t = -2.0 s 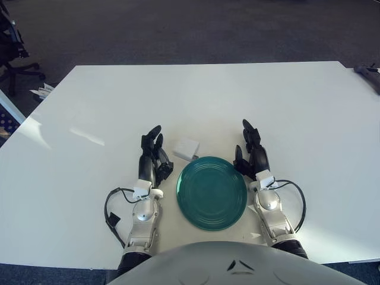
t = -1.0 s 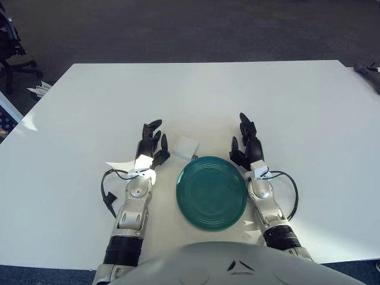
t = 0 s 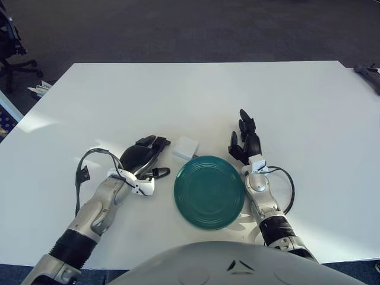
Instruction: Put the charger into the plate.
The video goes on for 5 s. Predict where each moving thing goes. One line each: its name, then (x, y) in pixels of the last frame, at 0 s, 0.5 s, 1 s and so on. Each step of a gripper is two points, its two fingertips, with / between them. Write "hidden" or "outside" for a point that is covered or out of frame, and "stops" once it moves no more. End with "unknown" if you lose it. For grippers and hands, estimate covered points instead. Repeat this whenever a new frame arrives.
left gripper: (170, 171)/(170, 142) (168, 170)/(171, 141) (167, 170)/(172, 139) (166, 165)/(172, 134) (169, 155)/(174, 122) (171, 154)/(175, 121) (175, 155)/(180, 123) (178, 158)/(183, 126) (181, 160)/(185, 130) (182, 162)/(187, 134) (183, 161)/(189, 134)

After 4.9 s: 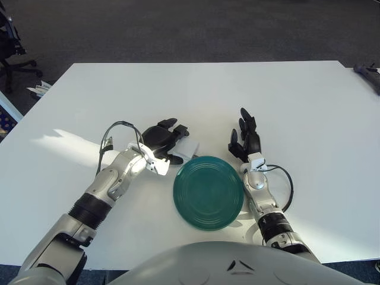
left gripper: (183, 161)/(189, 134) (183, 162)/(189, 135) (184, 160)/(190, 134) (186, 159)/(191, 134) (187, 159)/(192, 133) (187, 156)/(193, 131) (180, 150)/(197, 131) (177, 150)/(196, 134) stops

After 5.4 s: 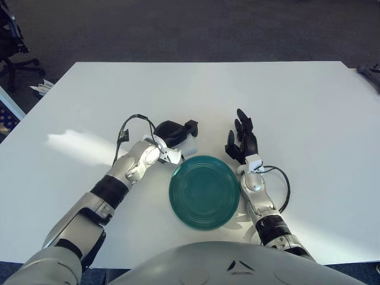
white charger: (185, 144) (184, 136) (184, 134) (188, 134) (193, 141) (199, 156) (205, 172) (203, 181) (202, 189) stops
left gripper: (176, 150)/(195, 135) (175, 141)/(194, 126) (175, 138)/(195, 123) (178, 138)/(200, 123) (182, 145)/(206, 128) (186, 160)/(213, 144) (191, 176)/(221, 159) (189, 180)/(221, 167) (187, 185)/(221, 175) stops

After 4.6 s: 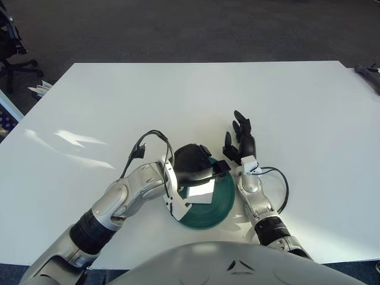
white charger: (201, 191) (201, 191) (219, 188) (214, 186) (205, 185) stops
left gripper: (186, 186)/(220, 178) (186, 186)/(221, 177) (204, 186)/(234, 167) (210, 183)/(237, 150) (211, 183)/(239, 137) (209, 179)/(233, 130) (203, 166)/(213, 122) (198, 153)/(194, 114) (175, 147)/(171, 118) (141, 146)/(146, 131) (134, 148)/(141, 136)
right gripper: (227, 132)/(235, 111) (226, 132)/(233, 111) (227, 140)/(234, 117) (229, 150)/(239, 125) (231, 158)/(242, 133) (231, 160)/(240, 134) (228, 156)/(237, 131) (225, 152)/(233, 127) (225, 144)/(232, 120) (227, 134)/(233, 112) (230, 133)/(235, 110)

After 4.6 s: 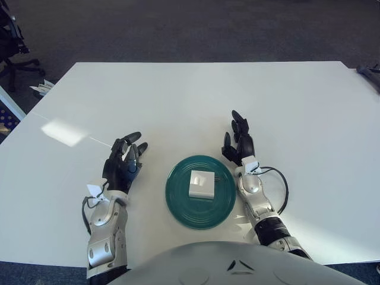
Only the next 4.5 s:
left gripper: (134, 145)/(141, 134) (134, 148)/(142, 137) (134, 151)/(143, 140) (142, 157)/(151, 144) (154, 166)/(160, 147) (160, 174)/(161, 144) (161, 179)/(159, 143) (161, 180)/(158, 145) (165, 181)/(160, 147) (167, 181)/(161, 149)
right gripper: (227, 132)/(233, 110) (230, 133)/(235, 110) (234, 134)/(238, 110) (240, 142)/(241, 113) (253, 156)/(253, 125) (260, 168)/(259, 136) (263, 171)/(261, 140) stops

